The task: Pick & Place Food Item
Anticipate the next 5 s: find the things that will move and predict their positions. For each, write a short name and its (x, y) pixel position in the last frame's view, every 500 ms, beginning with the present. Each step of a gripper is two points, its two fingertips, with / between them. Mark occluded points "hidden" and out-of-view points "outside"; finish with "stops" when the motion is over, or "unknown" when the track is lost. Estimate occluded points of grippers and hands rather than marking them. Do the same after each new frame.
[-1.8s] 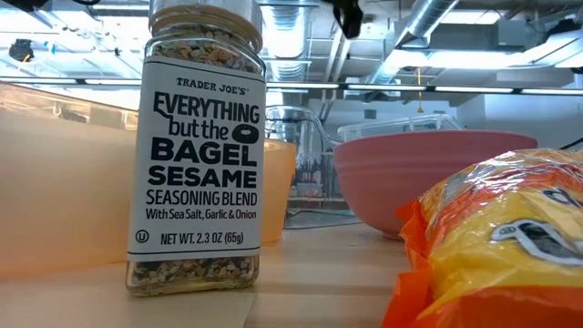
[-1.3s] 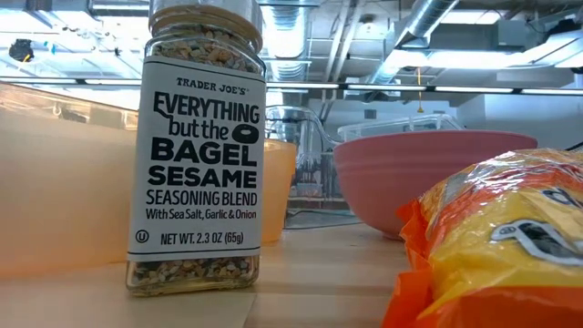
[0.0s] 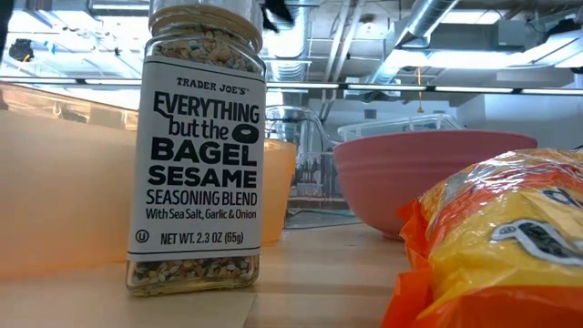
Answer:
robot's left gripper: (282, 36)/(296, 27) (285, 116)/(281, 109) (287, 143)/(281, 140) (276, 165)/(271, 166) (277, 165)/(274, 165) (273, 133)/(272, 132) (220, 33)/(214, 19) outside outside (210, 45)/(167, 9) (225, 62)/(193, 30)

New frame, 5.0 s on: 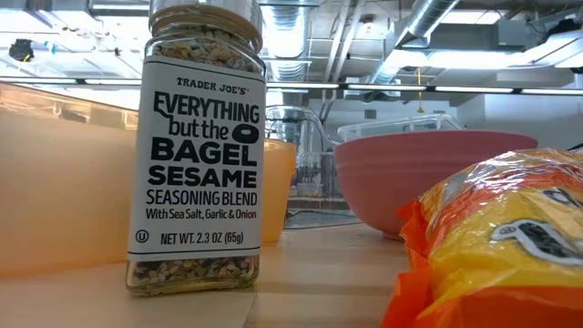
robot's left gripper: (225, 62)/(193, 30) (229, 84)/(203, 60) (216, 110)/(194, 91) (219, 111)/(196, 92) (219, 112)/(195, 91) (217, 114)/(189, 93) (224, 14)/outside outside outside outside outside

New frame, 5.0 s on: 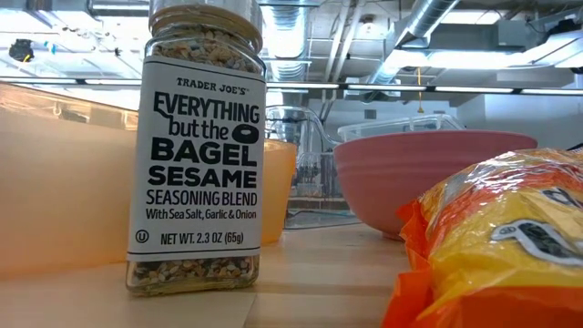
bagel seasoning jar: (200, 143) (200, 143) (200, 143) (200, 143) (200, 143) (317, 47) hidden hidden hidden (31, 101) (92, 141)
robot's left gripper: outside outside (276, 31)/outside (266, 81)/(207, 4) (246, 76)/(204, 17) outside outside outside outside (84, 55)/(63, 18) (142, 91)/(129, 69)

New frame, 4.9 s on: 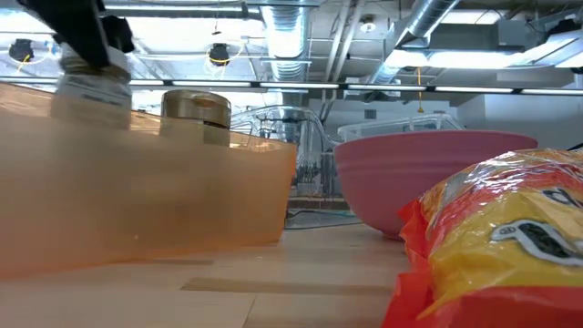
bagel seasoning jar: (87, 138) (108, 151) (128, 163) stops
robot's left gripper: (131, 90)/(117, 66) (157, 100)/(146, 79) (166, 117)/(157, 101) (160, 124)/(148, 101) (160, 89)/(150, 52) outside outside outside outside outside outside

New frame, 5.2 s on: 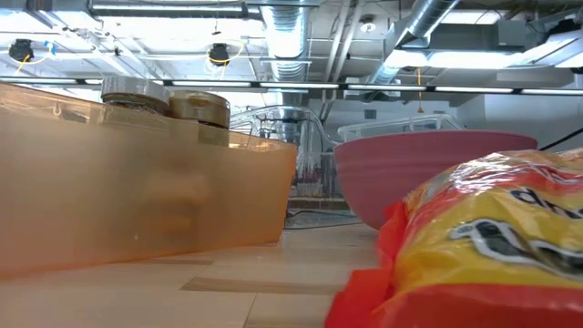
yellow and orange snack bag: (486, 248) (466, 248) (461, 255) stops

